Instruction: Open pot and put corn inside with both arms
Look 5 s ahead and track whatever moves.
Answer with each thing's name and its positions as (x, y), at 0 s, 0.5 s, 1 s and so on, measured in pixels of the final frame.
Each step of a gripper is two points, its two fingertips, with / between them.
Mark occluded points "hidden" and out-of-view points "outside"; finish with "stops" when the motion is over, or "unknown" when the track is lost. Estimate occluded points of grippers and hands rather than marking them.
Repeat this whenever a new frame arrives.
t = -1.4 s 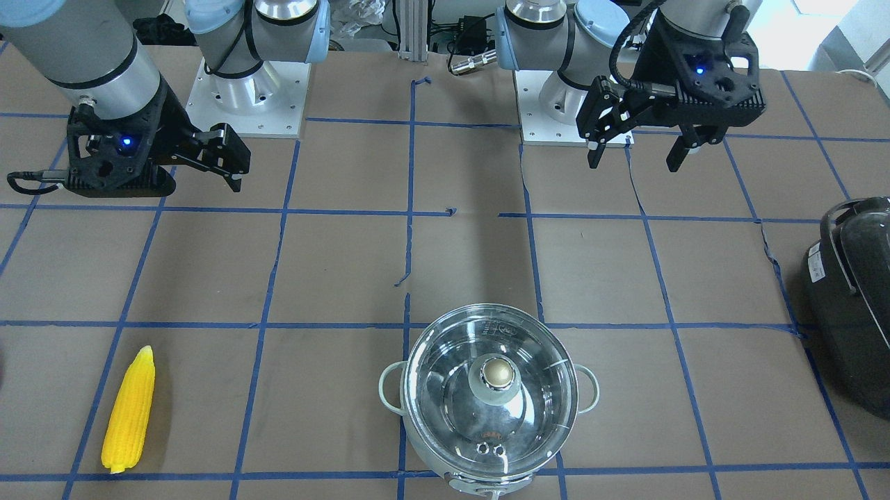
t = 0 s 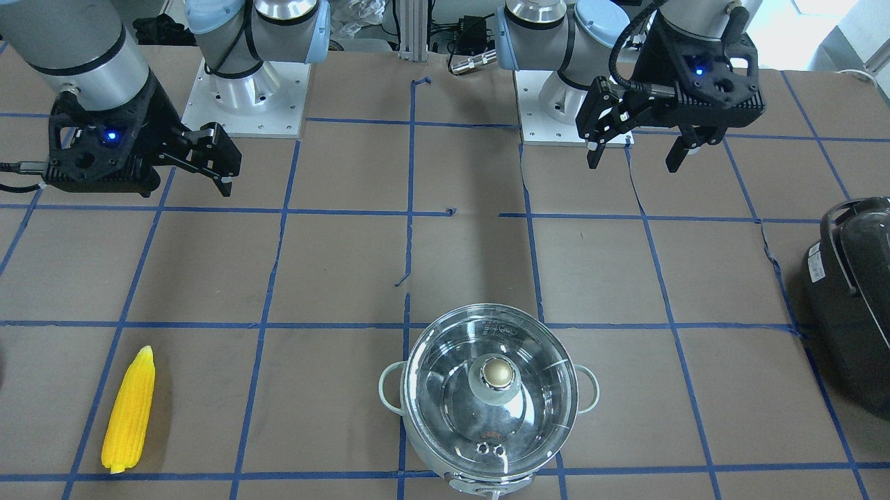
glass pot lid: (491, 386) (491, 386) (491, 386) (491, 386) (491, 386) (491, 386) (491, 386) (491, 386) (491, 386) (491, 386) (533, 380)
robot's left gripper: (665, 169)/(593, 166) (666, 169)/(593, 166) (665, 169)/(593, 166) (665, 169)/(593, 166) (665, 170)/(593, 167) (654, 210)/(580, 212) (580, 315)/(507, 320) (543, 364)/(476, 369) (527, 380)/(463, 384) (513, 380)/(470, 383) (515, 375)/(480, 377)
robot's right gripper: (227, 191)/(154, 192) (228, 190)/(155, 191) (230, 190)/(157, 191) (228, 190)/(155, 191) (225, 191)/(152, 191) (222, 194)/(148, 193) (196, 202)/(124, 199) (171, 232)/(100, 226) (154, 310)/(86, 305) (140, 364)/(77, 365) (155, 399)/(97, 403)

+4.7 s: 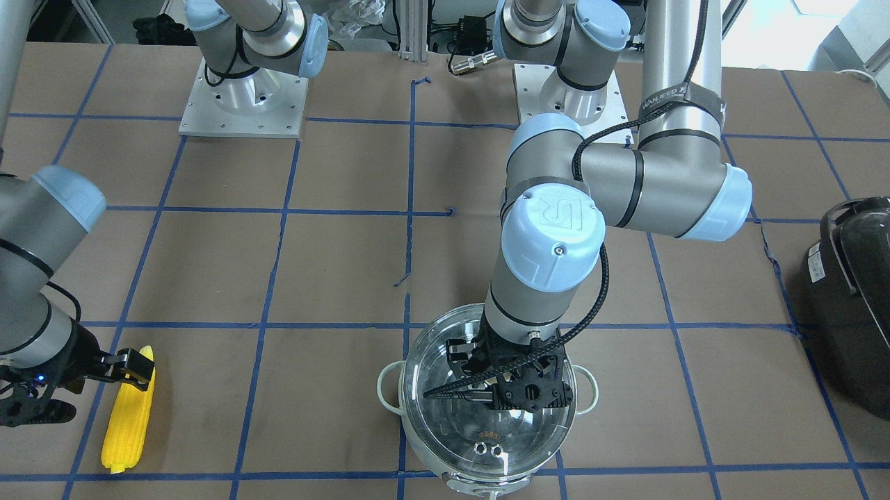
yellow corn cob: (129, 410) (129, 410) (126, 411) (116, 417) (266, 400) (420, 383) (467, 387) (483, 397) (488, 399) stops
glass pot lid: (491, 386) (556, 377) (628, 363) (714, 339) (705, 334) (694, 329) (687, 329) stops
robot's left gripper: (511, 380)/(474, 382) (528, 370)/(492, 372) (665, 353)/(629, 355) (740, 332)/(709, 334) (723, 325)/(696, 326) (713, 321)/(688, 322) (706, 321)/(681, 322) (711, 319)/(679, 321) (736, 318)/(686, 321) (739, 289)/(684, 294) (687, 229)/(621, 236)
robot's right gripper: (144, 382)/(83, 384) (163, 401)/(105, 408) (154, 410)/(120, 414) (145, 416)/(115, 420) (284, 398)/(254, 400) (435, 377)/(431, 377) (480, 384)/(476, 384) (502, 385)/(468, 389) (517, 371)/(453, 378) (456, 348)/(388, 349) (321, 279)/(251, 272)

